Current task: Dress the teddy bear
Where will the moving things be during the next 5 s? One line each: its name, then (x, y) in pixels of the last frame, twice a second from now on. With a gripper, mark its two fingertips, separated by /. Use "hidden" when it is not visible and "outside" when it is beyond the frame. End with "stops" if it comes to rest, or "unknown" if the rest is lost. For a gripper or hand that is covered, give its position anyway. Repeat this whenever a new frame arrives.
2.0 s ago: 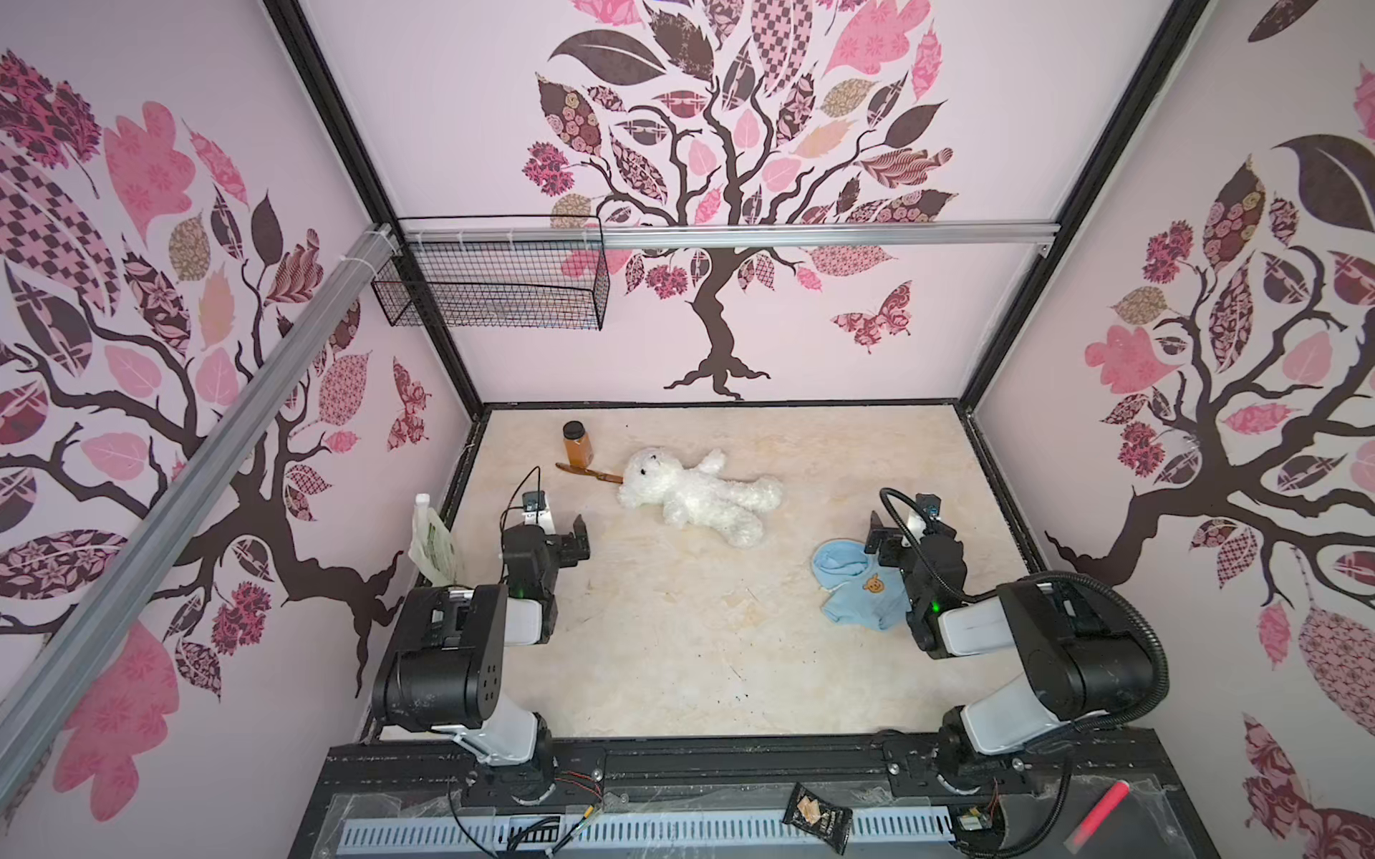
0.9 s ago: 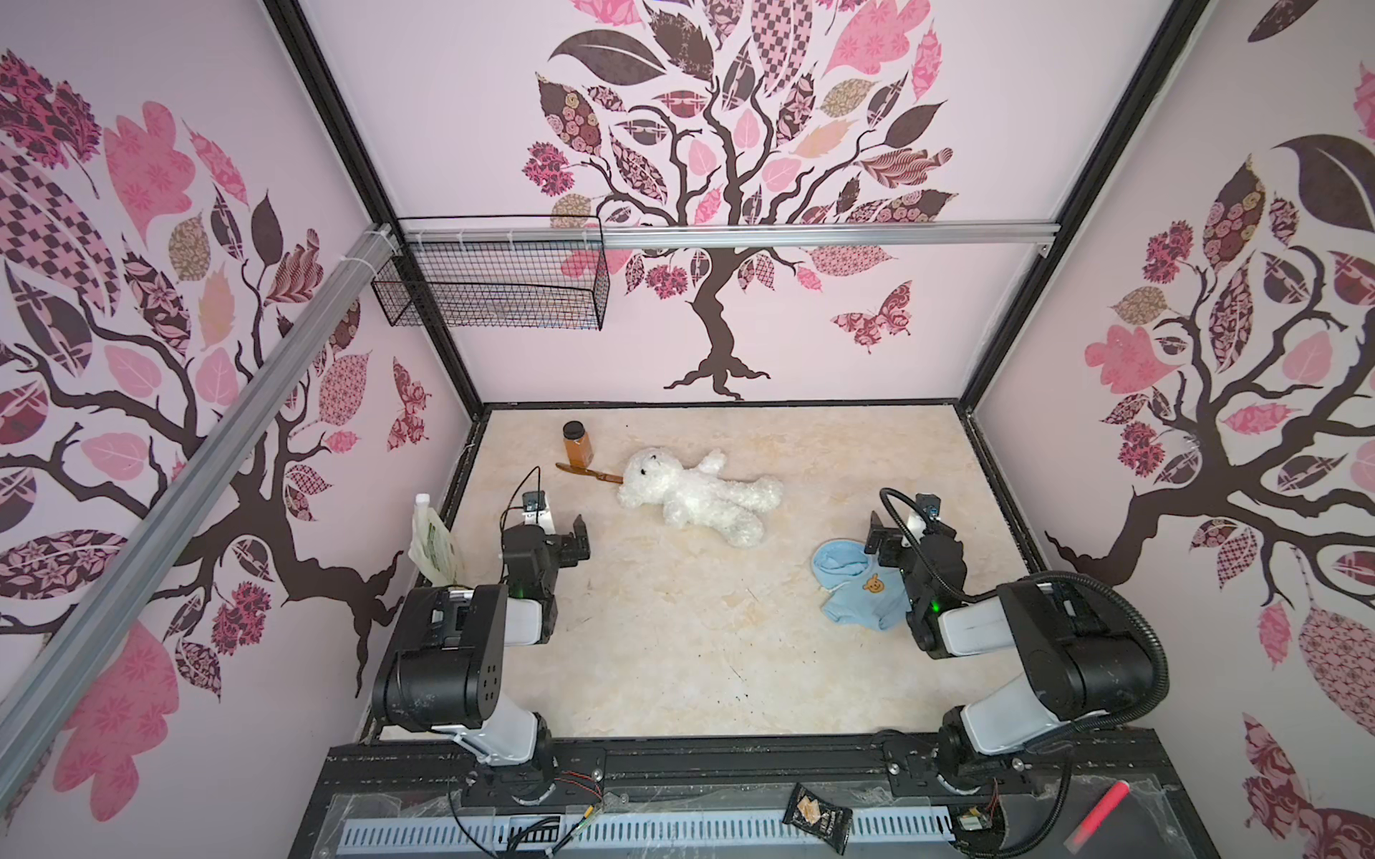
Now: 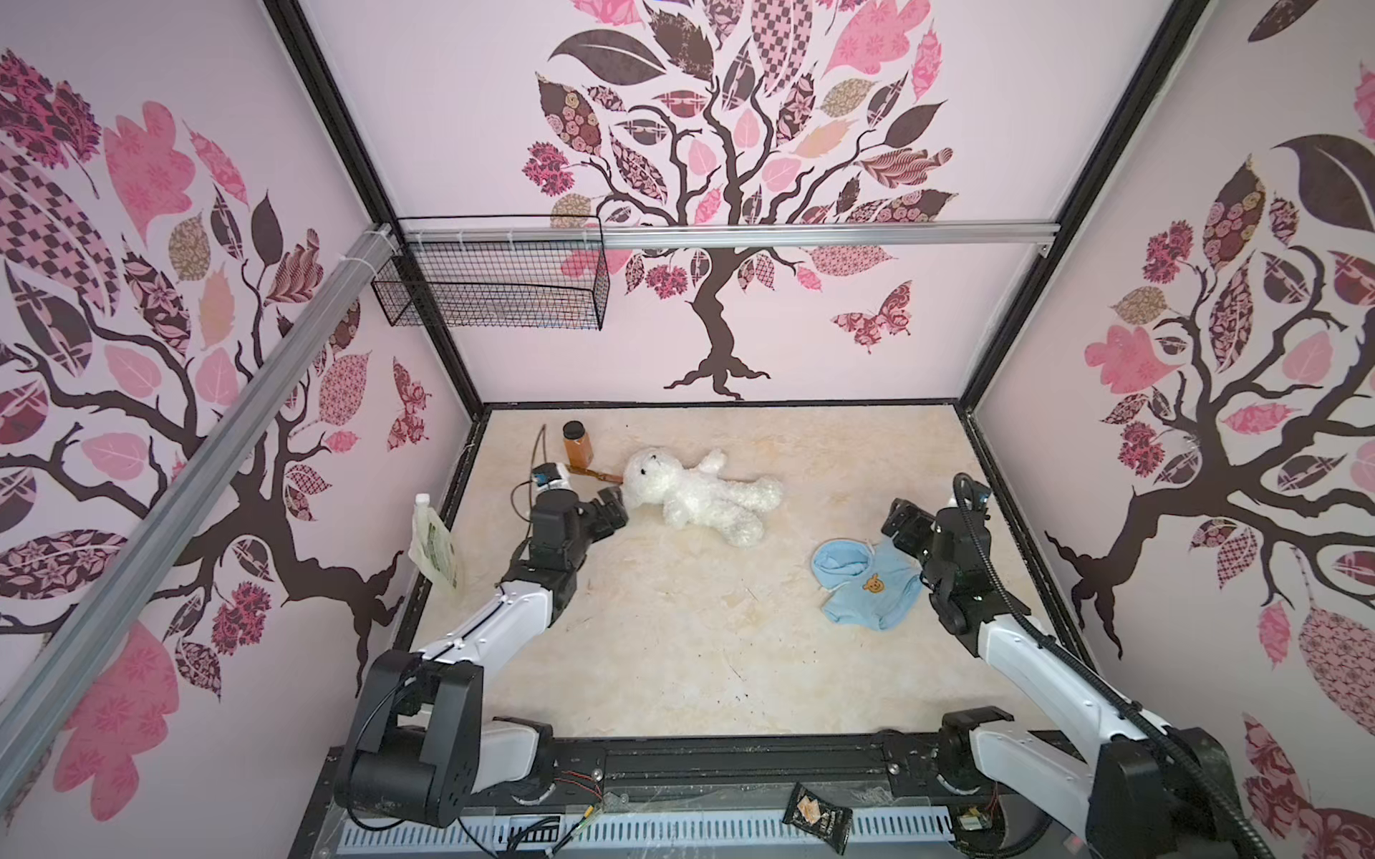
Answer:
white teddy bear: (698, 494) (698, 494) (698, 494) (698, 494) (698, 494) (698, 494) (698, 494) (698, 494) (703, 500) (729, 530) (750, 547)
light blue toy hoodie: (868, 582) (862, 583) (830, 589) (759, 603) (735, 607) (733, 603) (725, 599) (697, 588) (676, 583) (685, 597) (692, 608)
robot's left gripper: (576, 507)/(617, 489) (661, 533)/(703, 528) (644, 554)/(688, 548) (644, 578)/(685, 570) (699, 607)/(723, 611) (720, 596)/(723, 596) (713, 599)/(715, 600) (649, 576)/(662, 575) (608, 547)/(646, 535) (635, 544)/(671, 534) (634, 545)/(672, 536)
robot's right gripper: (895, 501)/(937, 524) (858, 568)/(879, 577) (813, 591)/(815, 592) (729, 573)/(750, 575) (791, 562)/(818, 565) (784, 589)/(801, 590) (768, 607)/(776, 607) (764, 582)/(786, 580) (726, 515)/(756, 511) (784, 586)/(806, 585) (758, 551)/(800, 532)

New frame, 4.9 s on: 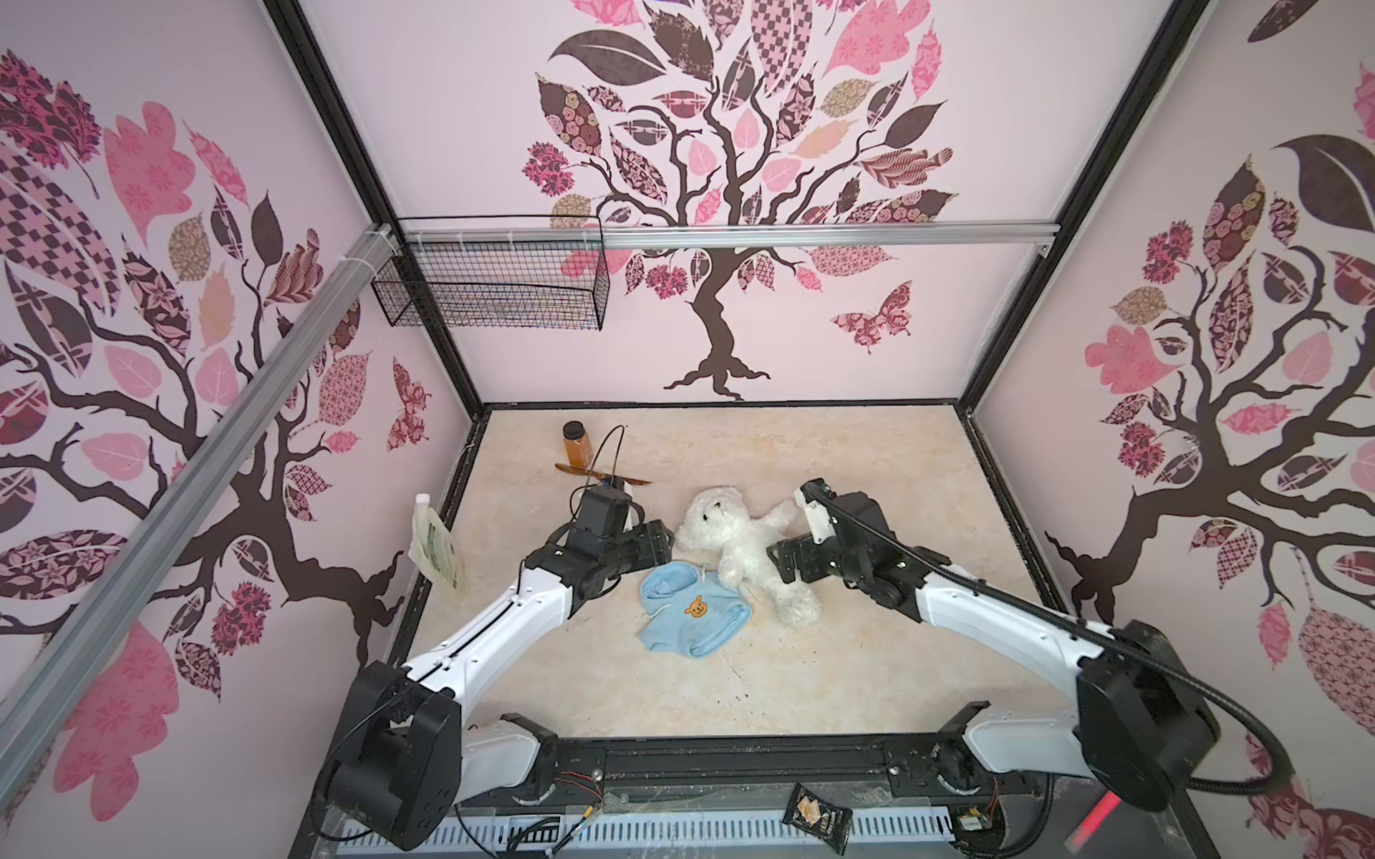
white teddy bear: (748, 548) (758, 545) (785, 523) (799, 497) (801, 515) (805, 544) (801, 560) stops
robot's left gripper: (635, 546)/(672, 537) (637, 546)/(675, 537) (654, 543)/(690, 534) (717, 481)/(750, 474) (750, 480)/(771, 469) (730, 501)/(763, 491) (681, 592)/(723, 606) (702, 606)/(731, 624) (721, 592)/(724, 594) (700, 574)/(701, 574) (689, 579)/(695, 580)
robot's right gripper: (767, 552)/(810, 537) (744, 558)/(767, 544) (792, 537)/(808, 530) (793, 520)/(811, 515) (784, 541)/(803, 535) (798, 573)/(816, 571) (781, 582)/(825, 580) (789, 564)/(839, 560) (782, 576)/(821, 566) (725, 608)/(745, 595) (710, 585)/(712, 584)

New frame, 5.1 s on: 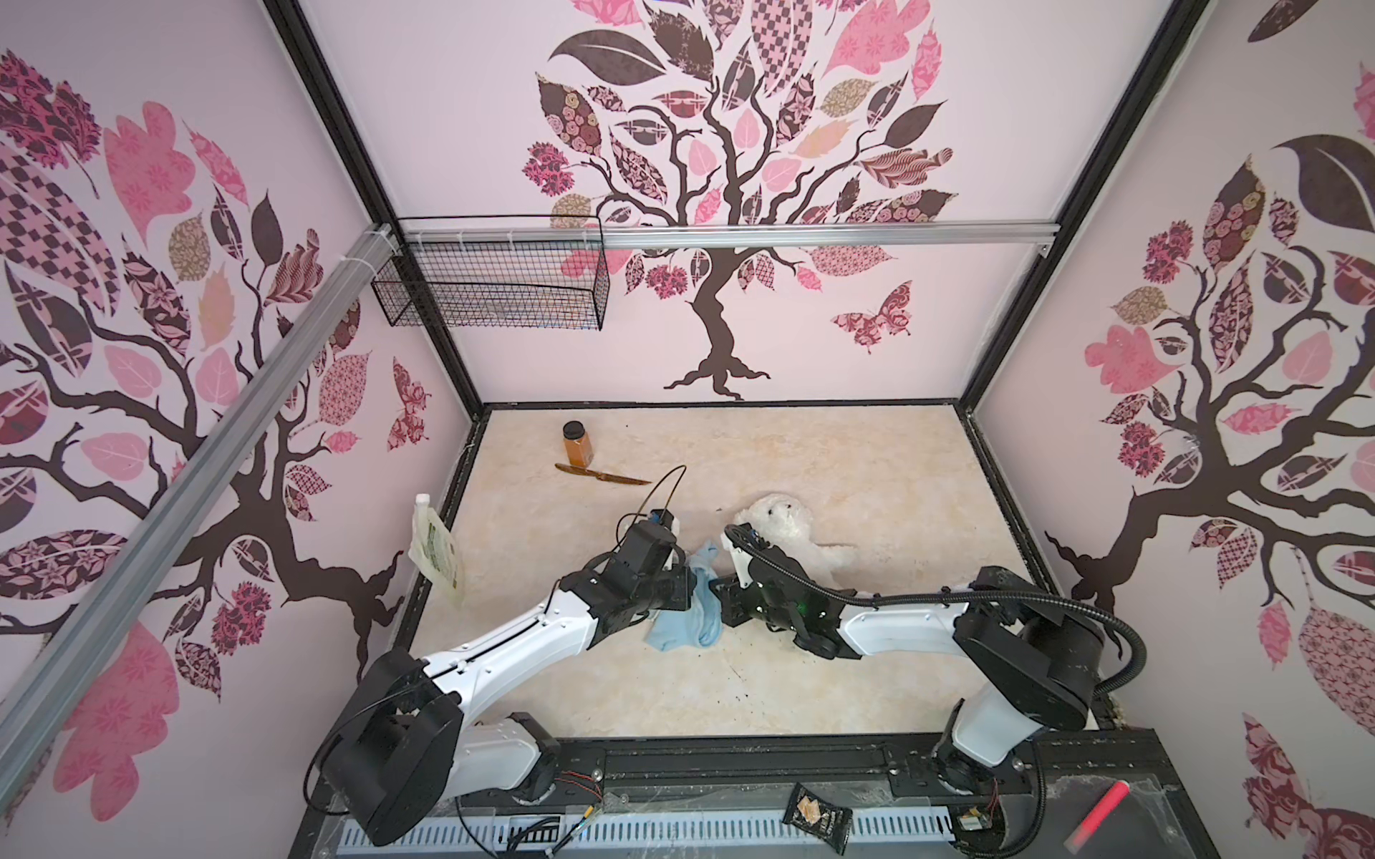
light blue toy hoodie: (687, 599) (685, 599) (685, 599) (686, 599) (687, 599) (687, 598) (687, 596) (684, 587) (679, 574) stops
robot's left gripper: (682, 580)/(695, 581) (677, 601)/(706, 605) (676, 609)/(699, 612) (675, 595)/(695, 598) (675, 600)/(686, 602) (682, 598)/(688, 599) (685, 591)/(694, 593) (676, 572)/(677, 572) (671, 560)/(672, 560) (673, 554)/(675, 554) (677, 550)/(679, 550)
robot's right gripper: (709, 585)/(711, 584) (709, 578)/(710, 578) (709, 579)/(711, 579) (713, 582)/(715, 581) (719, 580)/(720, 579) (715, 577)/(716, 577) (712, 576)/(713, 575) (724, 566)/(731, 565) (737, 551)/(769, 541) (772, 514)/(818, 512) (779, 542)/(798, 539)

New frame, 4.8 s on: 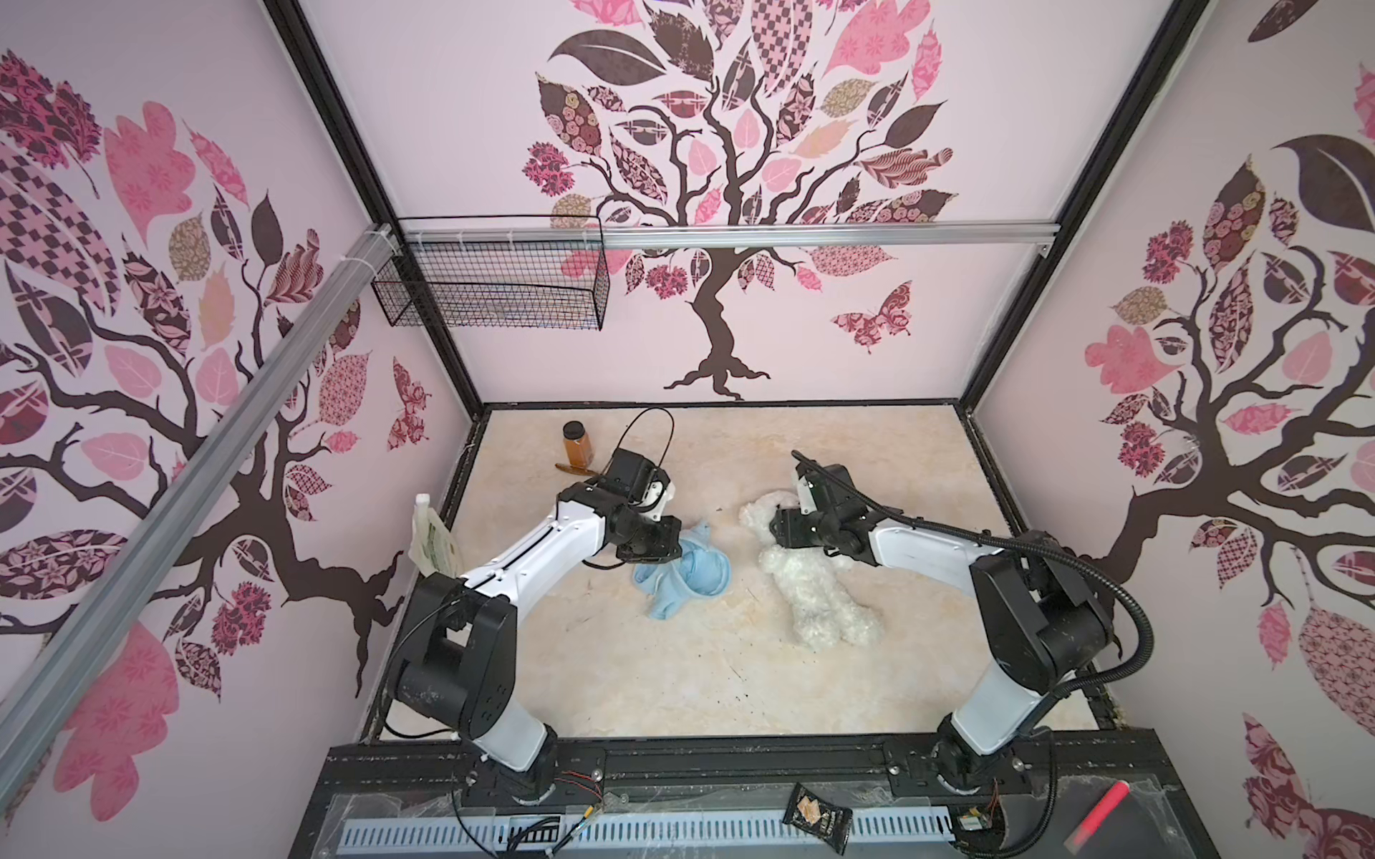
white teddy bear: (804, 569) (806, 606) (788, 629) (754, 634) (756, 620) (756, 618) (758, 623) (760, 629) (768, 629) (773, 620) (769, 615)
robot's left gripper: (677, 552)/(678, 552) (669, 541)/(670, 541) (666, 545)/(668, 546) (673, 553)/(675, 553) (682, 563)/(683, 564) (691, 567)/(692, 567) (702, 564)/(703, 564) (718, 554)/(720, 554) (693, 556)/(695, 556) stops
robot's right gripper: (770, 528)/(801, 525) (774, 562)/(786, 553) (750, 603)/(758, 589) (715, 612)/(718, 600) (722, 577)/(729, 569) (726, 580)/(733, 574) (721, 590)/(728, 585) (715, 593)/(727, 583) (740, 587)/(748, 583) (745, 573)/(753, 571) (750, 564)/(758, 562)

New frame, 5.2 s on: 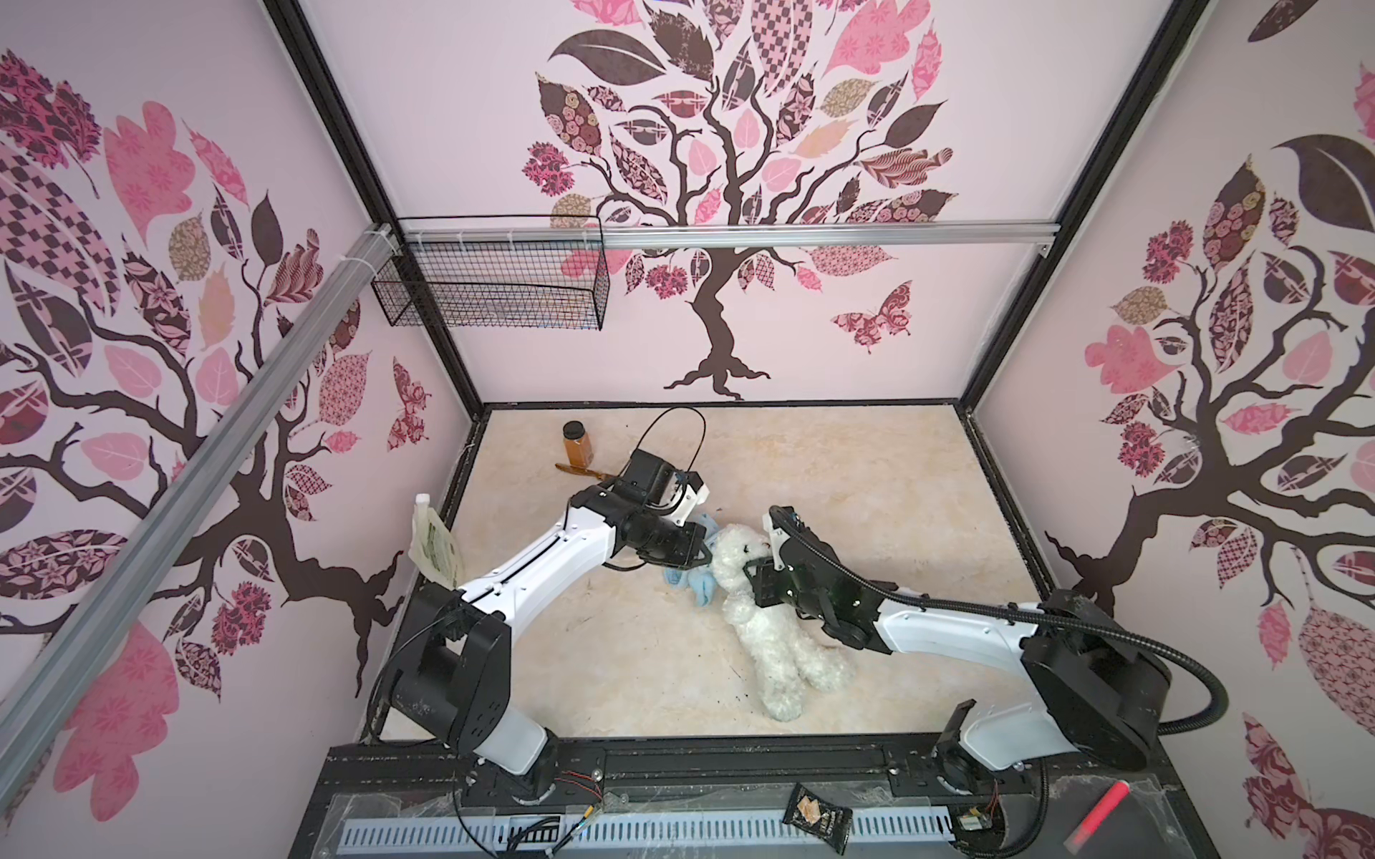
white teddy bear: (767, 614) (765, 624) (765, 628) (765, 628) (767, 625) (768, 626) (782, 640) (784, 637) (781, 629) (774, 624) (766, 623)
light blue toy hoodie: (694, 556) (684, 563) (692, 553) (707, 538) (715, 535) (715, 537) (711, 563) (706, 572) stops
robot's left gripper: (707, 558)/(709, 559) (711, 557)/(715, 557) (718, 546)/(719, 546) (753, 552)/(754, 551) (741, 563)/(743, 563) (735, 565)/(750, 563) (722, 560)/(742, 559) (684, 550)/(700, 552) (683, 564)/(699, 567) (699, 570)/(716, 573) (710, 575)/(729, 575)
robot's right gripper: (745, 565)/(753, 563) (731, 577)/(742, 574) (731, 587)/(739, 583) (726, 585)/(733, 582) (737, 573)/(743, 571) (733, 580)/(739, 575) (746, 599)/(751, 593) (745, 602)/(749, 595) (736, 596)/(739, 588) (733, 595)/(736, 586) (725, 593)/(728, 585)

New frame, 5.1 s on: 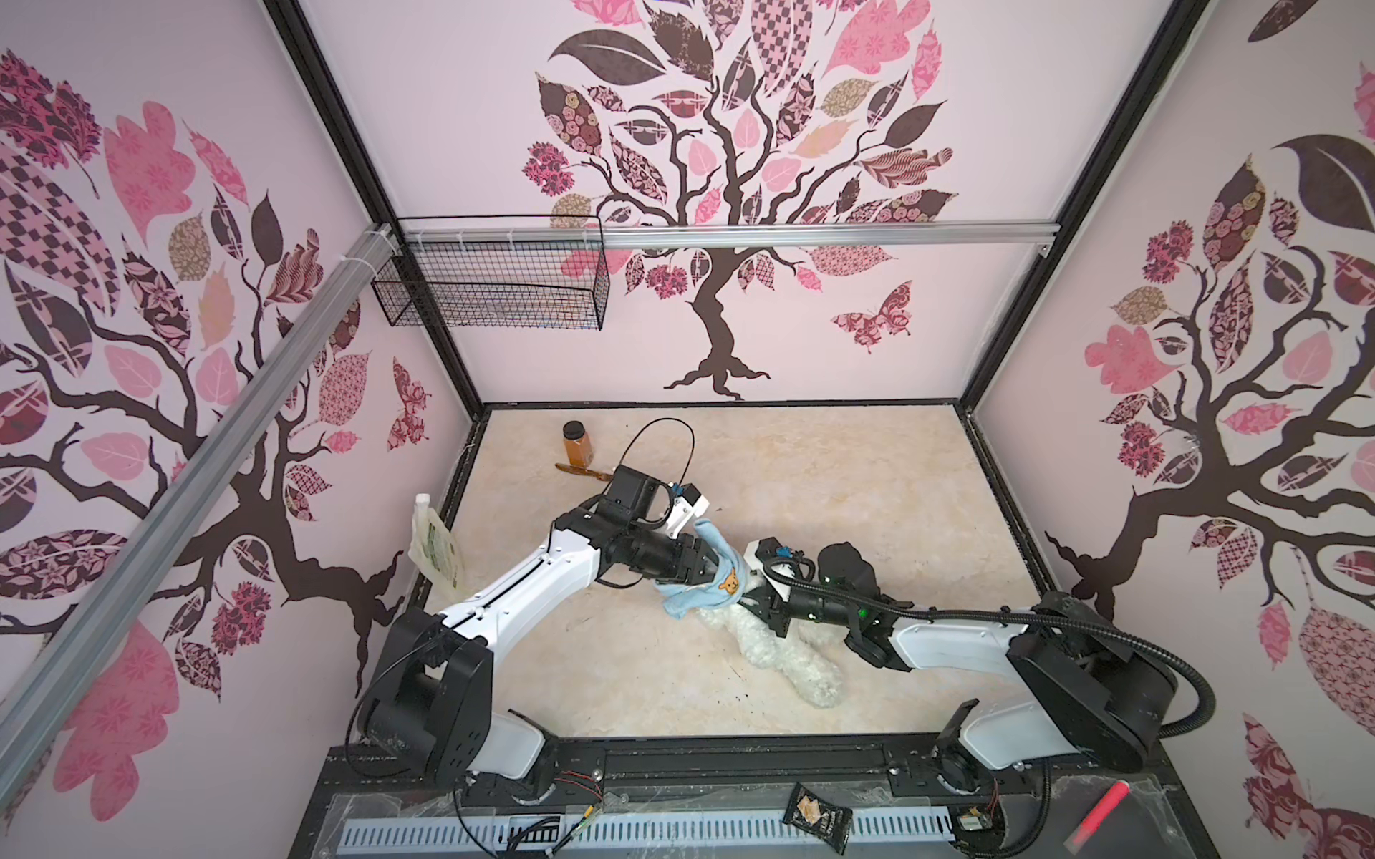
white teddy bear: (765, 623) (761, 614) (743, 563) (741, 557) (743, 563) (743, 567) (741, 574) (740, 571) (740, 562) stops
light blue toy hoodie: (702, 571) (702, 569) (687, 548) (694, 552) (697, 556) (698, 556) (700, 551) (697, 547) stops
robot's left gripper: (711, 576)/(729, 576) (719, 576)/(723, 576) (703, 547)/(705, 547) (706, 552)/(707, 554) (708, 558)/(710, 561) (705, 561)/(706, 563) (695, 554)/(696, 556) (683, 542)/(684, 542) (686, 542)/(688, 541) stops
robot's right gripper: (724, 594)/(727, 585) (715, 592)/(723, 578) (749, 576)/(774, 554) (737, 555)/(747, 543) (723, 548)/(727, 545) (726, 539)/(727, 539) (754, 543)/(755, 543) (738, 552)/(745, 547) (720, 571)/(724, 564) (709, 576)/(712, 572) (704, 578)/(707, 573)

